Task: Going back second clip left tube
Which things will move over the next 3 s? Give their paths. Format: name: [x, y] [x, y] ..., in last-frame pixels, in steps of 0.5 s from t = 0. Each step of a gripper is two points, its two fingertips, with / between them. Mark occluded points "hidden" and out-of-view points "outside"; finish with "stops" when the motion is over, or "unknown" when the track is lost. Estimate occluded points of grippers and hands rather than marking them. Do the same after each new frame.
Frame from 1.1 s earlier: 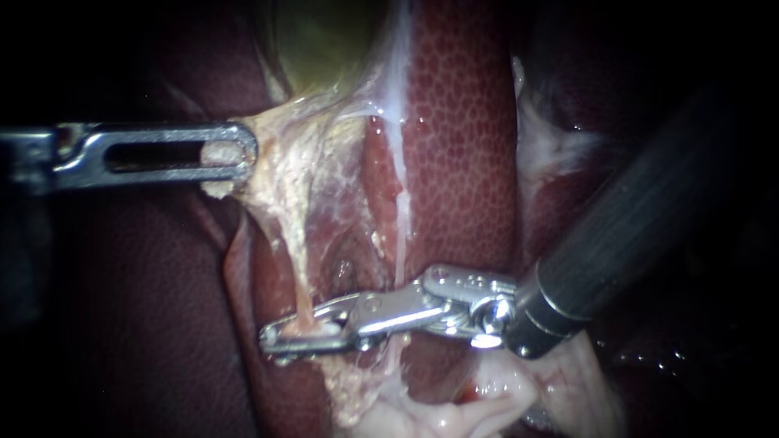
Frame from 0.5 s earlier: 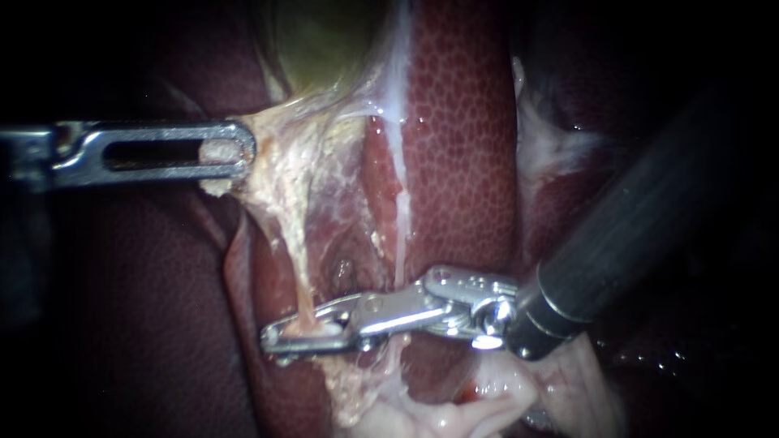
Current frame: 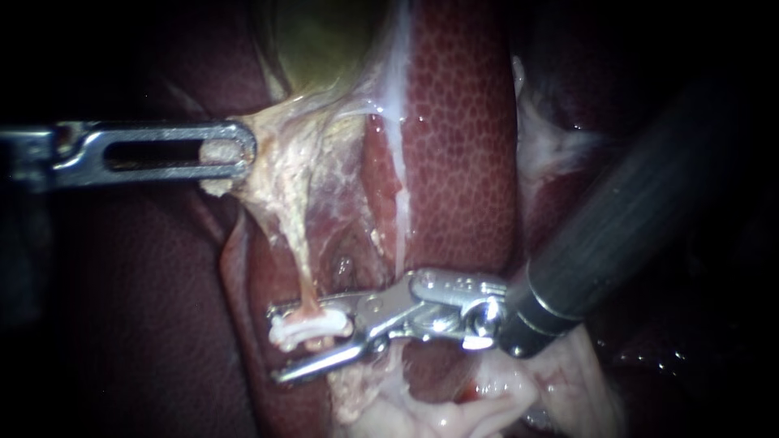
white surgical clip: [310, 327] [310, 325] [314, 331] [315, 331] [322, 330] [335, 329] [348, 328]
cream-colored duct tissue: [290, 231] [288, 229] [288, 231] [290, 231] [301, 232] [319, 234] [337, 236]
left gripper: [256, 148]/[250, 156] [254, 148]/[248, 156] [252, 149]/[246, 156] [256, 149]/[250, 156] [270, 154]/[264, 161] [298, 164]/[292, 171] [325, 174]/[319, 181]
right gripper: [269, 313]/[274, 378] [301, 290]/[309, 354] [399, 241]/[406, 313] [454, 213]/[466, 288] [459, 214]/[472, 290] stops

